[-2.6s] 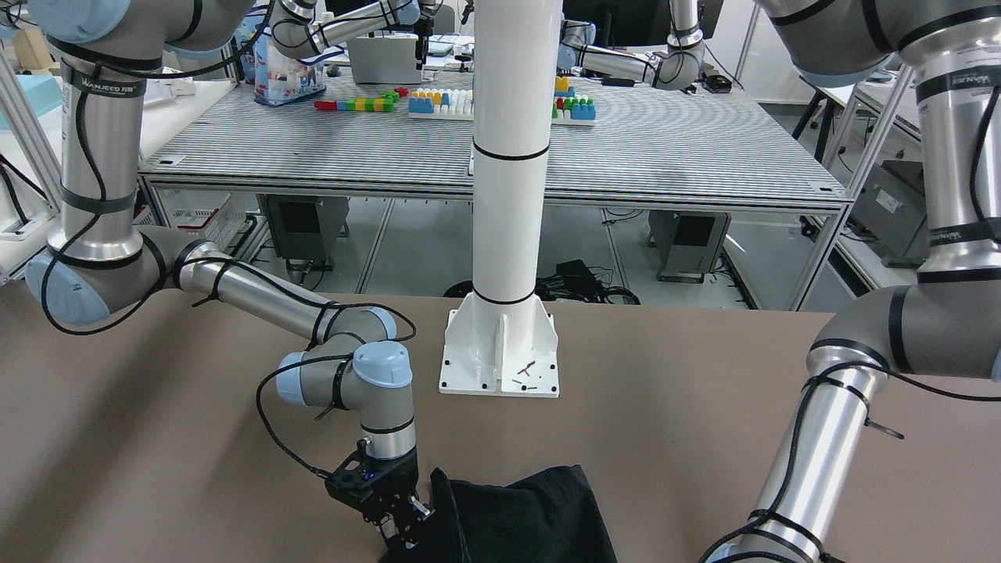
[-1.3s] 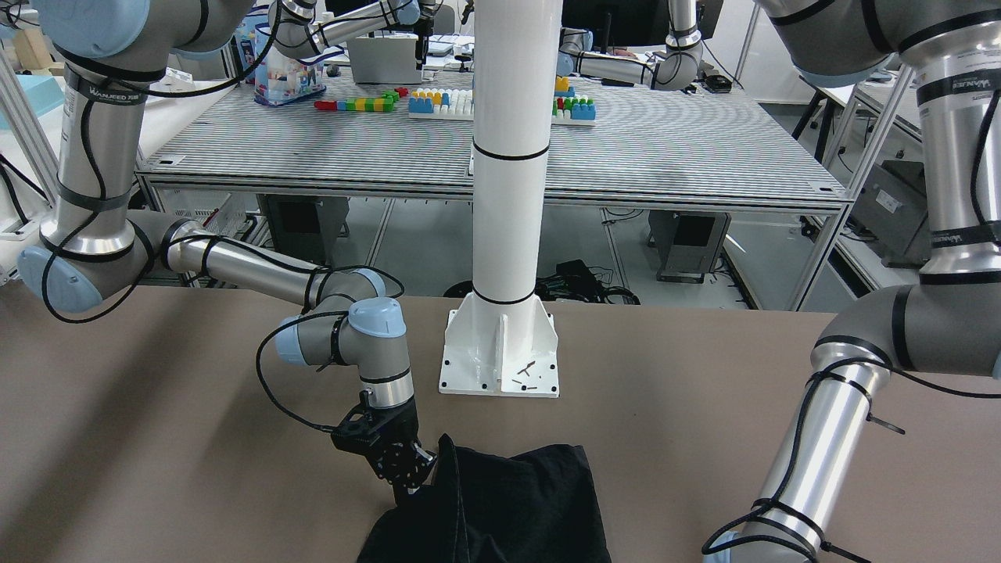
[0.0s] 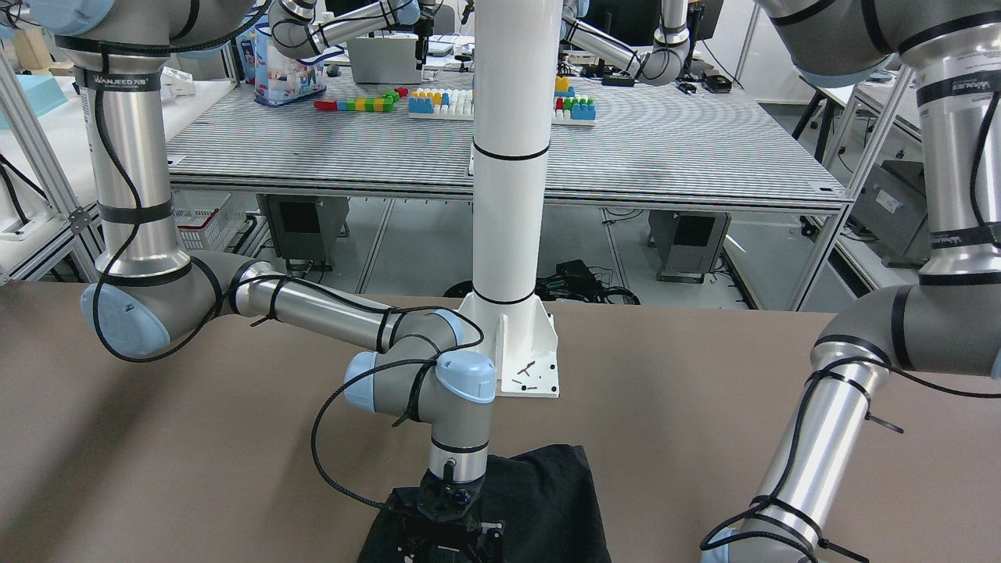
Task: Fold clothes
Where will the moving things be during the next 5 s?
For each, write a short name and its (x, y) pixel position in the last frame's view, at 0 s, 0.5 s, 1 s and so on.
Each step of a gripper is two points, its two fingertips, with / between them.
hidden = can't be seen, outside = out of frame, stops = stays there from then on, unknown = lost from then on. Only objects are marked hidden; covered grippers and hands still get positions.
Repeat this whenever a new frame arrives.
left gripper: (410, 558)/(482, 561) outside outside outside outside (396, 530)/(472, 532) (402, 506)/(467, 501) (411, 482)/(460, 472) (422, 477)/(451, 471) (432, 473)/(442, 471) (423, 467)/(431, 466)

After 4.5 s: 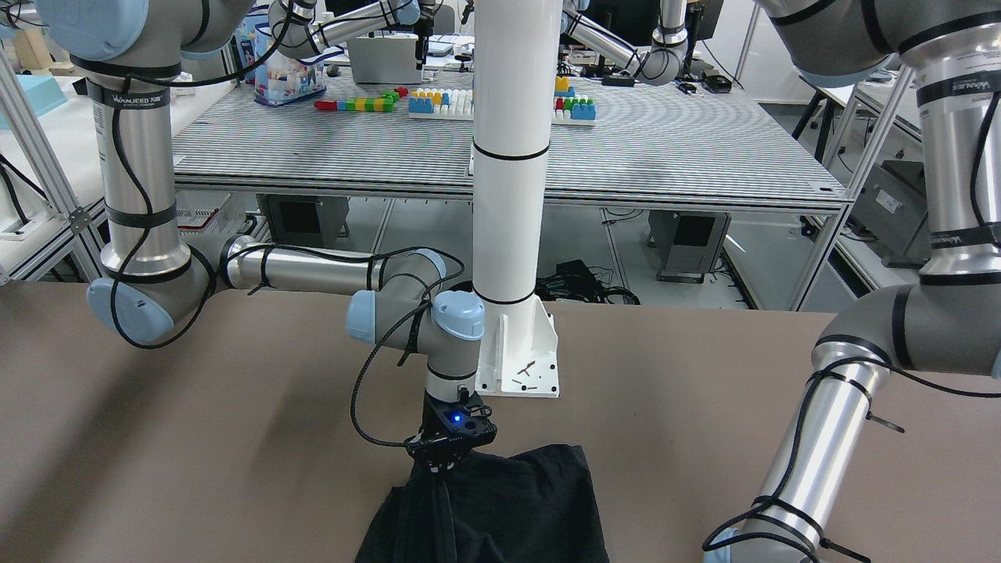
black garment: (490, 510) (488, 509) (482, 507) (469, 505) stops
left gripper: (433, 472)/(441, 471) (422, 467)/(430, 465) (405, 466)/(423, 463) (375, 474)/(424, 469) (358, 479)/(425, 472) outside outside outside outside outside outside

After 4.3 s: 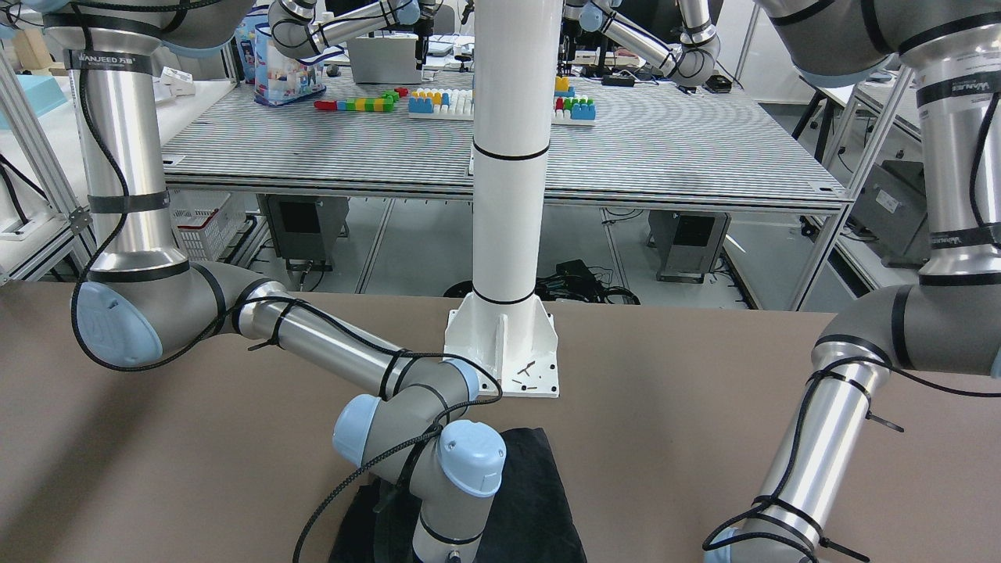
black garment: (461, 504) (461, 504) (461, 504) (461, 504) (461, 504) (461, 504) (461, 504) (461, 504) (482, 506) (507, 509) (515, 510)

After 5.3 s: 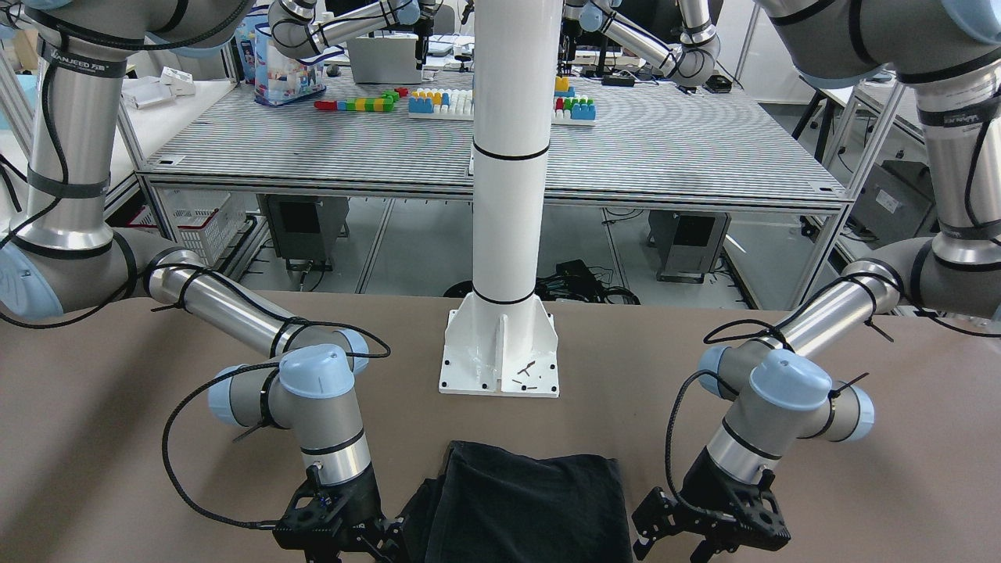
left gripper: outside outside outside (369, 561)/(423, 560) (371, 561)/(424, 558) (373, 561)/(426, 556) (378, 550)/(430, 544) (393, 511)/(438, 507) (405, 478)/(445, 480) (415, 478)/(454, 479) (426, 477)/(461, 479)
right gripper: (638, 554)/(696, 561) (624, 521)/(674, 531) (611, 489)/(651, 501) (599, 461)/(631, 475) (600, 463)/(623, 473) (601, 464)/(616, 471) (602, 465)/(609, 469) stops

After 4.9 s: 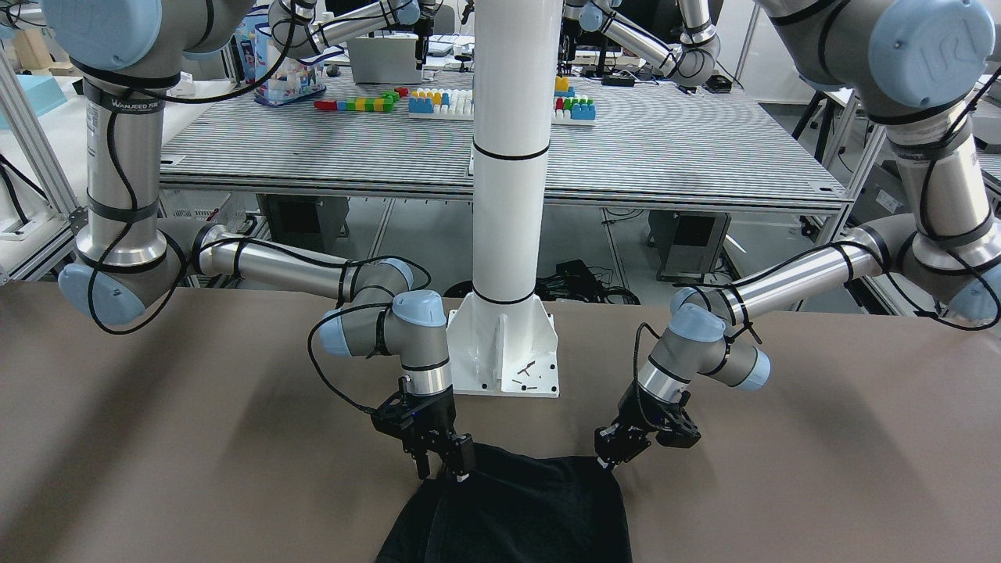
black garment: (515, 510) (515, 510) (515, 510) (514, 510) (513, 510) (507, 508) (498, 491) (488, 473) (485, 481) (485, 514) (485, 551)
left gripper: (424, 477)/(461, 479) (433, 479)/(460, 480) (443, 482)/(458, 482) (448, 481)/(456, 481) (445, 477)/(453, 477) (440, 469)/(447, 467) (431, 437)/(439, 435) (421, 403)/(429, 400) (404, 435)/(413, 434) outside outside
right gripper: (601, 464)/(607, 468) (601, 464)/(607, 468) (602, 464)/(608, 468) (602, 464)/(608, 468) (601, 464)/(607, 468) (596, 461)/(602, 464) (584, 429)/(591, 432) (571, 392)/(578, 395) (565, 409)/(573, 412) outside outside

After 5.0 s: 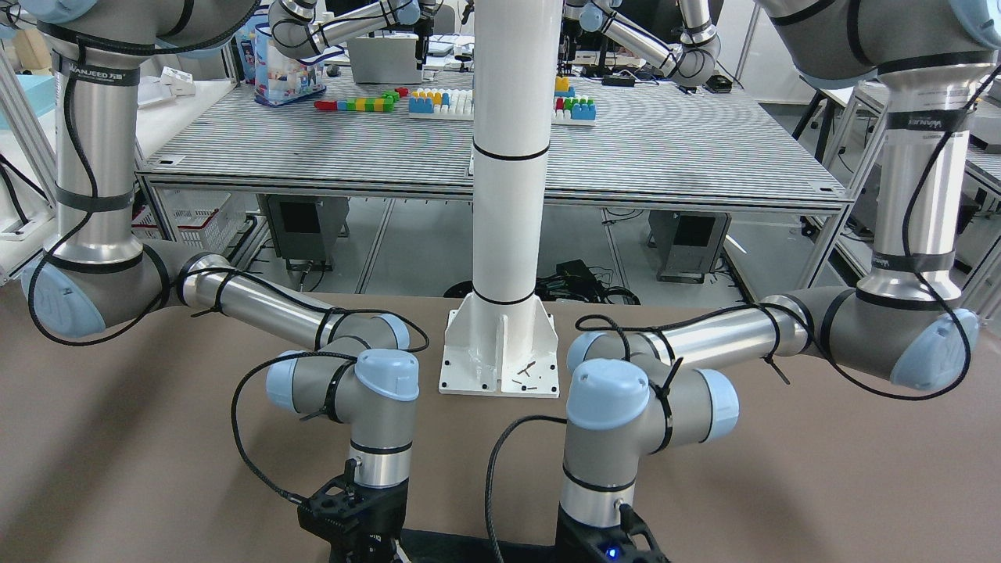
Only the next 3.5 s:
black garment: (485, 552) (473, 553) (461, 554) (457, 553) (454, 552) (448, 551) (443, 550) (438, 549)

